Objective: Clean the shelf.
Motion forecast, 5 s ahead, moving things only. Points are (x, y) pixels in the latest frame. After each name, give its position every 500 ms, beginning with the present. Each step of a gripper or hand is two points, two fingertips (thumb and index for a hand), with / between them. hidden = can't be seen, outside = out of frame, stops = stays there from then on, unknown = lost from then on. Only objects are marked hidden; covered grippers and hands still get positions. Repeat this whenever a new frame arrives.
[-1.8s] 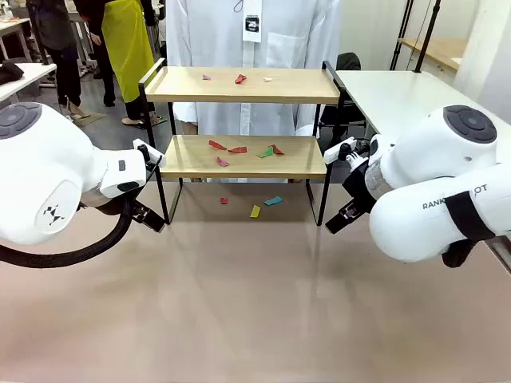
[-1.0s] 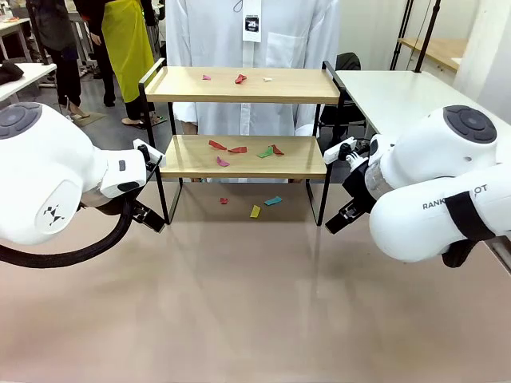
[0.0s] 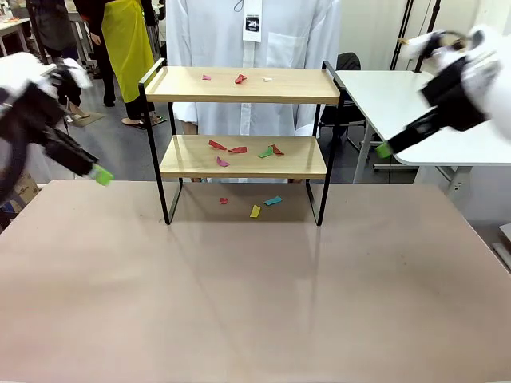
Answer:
robot's left gripper: (110, 183)/(98, 165) (55, 183)/(66, 160) (64, 189)/(74, 167) (56, 191)/(68, 169) (40, 194)/(62, 171) (36, 175)/(57, 150) (43, 167)/(59, 144) (50, 169)/(65, 146) (56, 165)/(67, 141) (48, 164)/(61, 141) (36, 155)/(49, 132)
robot's right gripper: (409, 135)/(379, 151) (487, 142)/(470, 158) (486, 162)/(475, 179) (490, 159)/(477, 176) (501, 144)/(492, 158) (481, 134)/(482, 149) (478, 134)/(479, 150) (470, 138)/(472, 153) (467, 135)/(468, 150) stops

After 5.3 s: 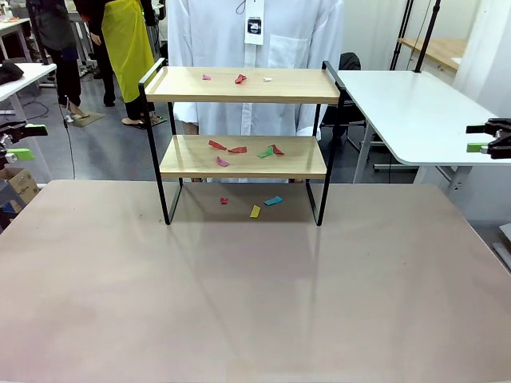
hand on the left: (201, 166)/(199, 180) (200, 166)/(198, 180) (200, 166)/(197, 180) (172, 142)/(168, 153) (144, 118)/(138, 126) (121, 99)/(114, 104) (122, 99)/(113, 104) (124, 103)/(115, 107) (123, 102)/(113, 108) stops
robot's left gripper: (33, 155)/(47, 132) (30, 155)/(44, 131) (30, 155)/(44, 131) (30, 155)/(44, 131) (30, 155)/(44, 131) (30, 155)/(44, 131) (30, 155)/(44, 131) (30, 155)/(44, 131) (32, 136)/(43, 115) (25, 76)/(21, 64) (55, 67)/(28, 50)

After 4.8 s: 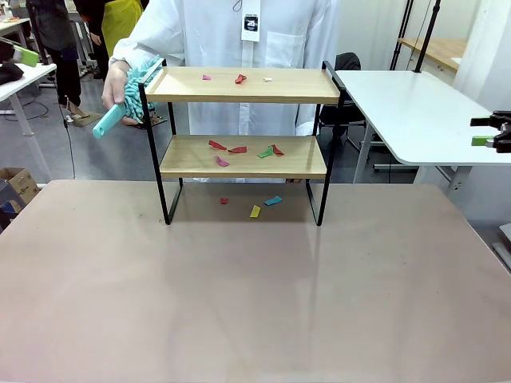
hand on the left: (119, 102)/(109, 109) (121, 101)/(111, 108) (121, 99)/(112, 106) (121, 97)/(112, 104) (121, 97)/(112, 103) (119, 97)/(110, 104) (116, 98)/(108, 105) (114, 99)/(107, 106) (113, 99)/(109, 109) (111, 119)/(118, 131) (182, 157)/(184, 170)
robot's left gripper: (37, 62)/(18, 48) (74, 74)/(46, 55) (69, 78)/(42, 61) (99, 93)/(63, 80) (108, 109)/(70, 97) (118, 117)/(81, 107) (114, 120)/(95, 115) (111, 126)/(96, 122) (103, 124)/(98, 123) stops

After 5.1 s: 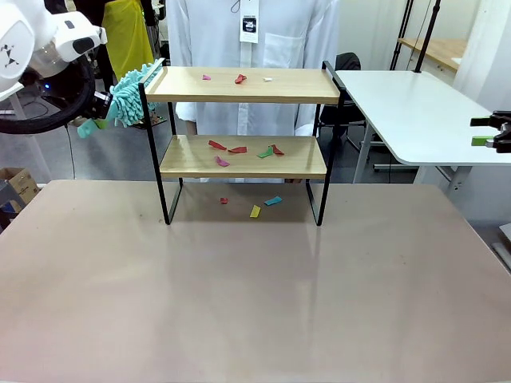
turquoise microfiber duster: (124, 99) (109, 101) (62, 118) (43, 166) (56, 198) (57, 200) (57, 200) (57, 200) (57, 200) (57, 200) (84, 192)
hand on the left: (200, 165)/(200, 179) (196, 166)/(195, 180) (196, 166)/(195, 180) (197, 166)/(195, 180) (199, 166)/(196, 180) (208, 155)/(205, 168) (229, 128)/(225, 140) (238, 125)/(232, 136) (239, 129)/(232, 139) stops
hand on the right: (290, 168)/(288, 181) (290, 168)/(288, 181) (290, 168)/(288, 181) (290, 168)/(289, 181) (291, 168)/(289, 181) (291, 168)/(290, 181) (291, 168)/(290, 181) (296, 168)/(294, 181) (302, 168)/(300, 181) (303, 168)/(301, 181) (296, 168)/(294, 181)
robot's left gripper: (102, 126)/(97, 125) (86, 124)/(81, 123) outside outside outside outside outside outside outside outside outside

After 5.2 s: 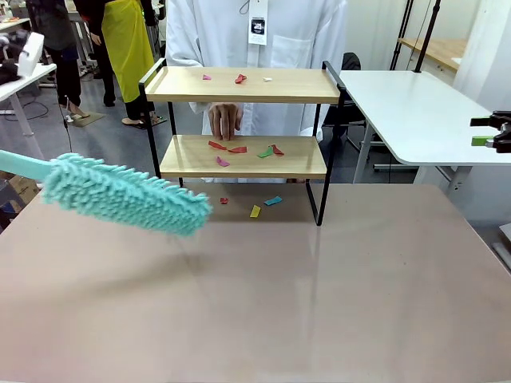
turquoise microfiber duster: (97, 188) (154, 184) (197, 181) (210, 180) (250, 169) (280, 170) (277, 167) (278, 159) (289, 152) (298, 146) (302, 147)
hand on the left: (238, 130)/(232, 139) (228, 124)/(222, 134) (198, 163)/(197, 177) (199, 165)/(197, 180) (199, 165)/(197, 180) outside outside outside outside outside (200, 165)/(199, 180)
robot's left gripper: outside (78, 186)/(76, 183) (119, 195)/(117, 193) (133, 197)/(130, 195) (192, 195)/(188, 194) (246, 206)/(240, 206) (239, 196)/(233, 195) (247, 188)/(240, 188) (277, 182)/(270, 182) (296, 178)/(290, 179) (314, 180)/(307, 182)

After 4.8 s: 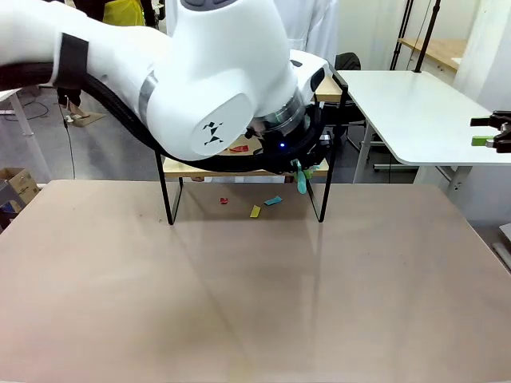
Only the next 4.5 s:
turquoise microfiber duster: (301, 142) (303, 155) (303, 156) (271, 153) (241, 150) (211, 147) (180, 144) (212, 166) (208, 192) (162, 229)
red paper scrap: hidden hidden hidden (219, 147) (192, 165) (164, 182) (137, 200) stops
red paper scrap: (240, 148) hidden hidden (238, 148) (205, 167) (173, 185) (141, 203) (141, 203) hidden (141, 203)
pink paper scrap: hidden hidden hidden (224, 160) (189, 180) (153, 199) (117, 218) stops
robot's left gripper: (308, 175)/(301, 176) (315, 194)/(309, 195) (314, 195)/(308, 197) (281, 190)/(275, 191) (190, 188)/(184, 189) (162, 176)/(155, 175) (176, 176)/(169, 175) (193, 185)/(186, 184) (174, 202)/(170, 200) (94, 231)/(91, 228)

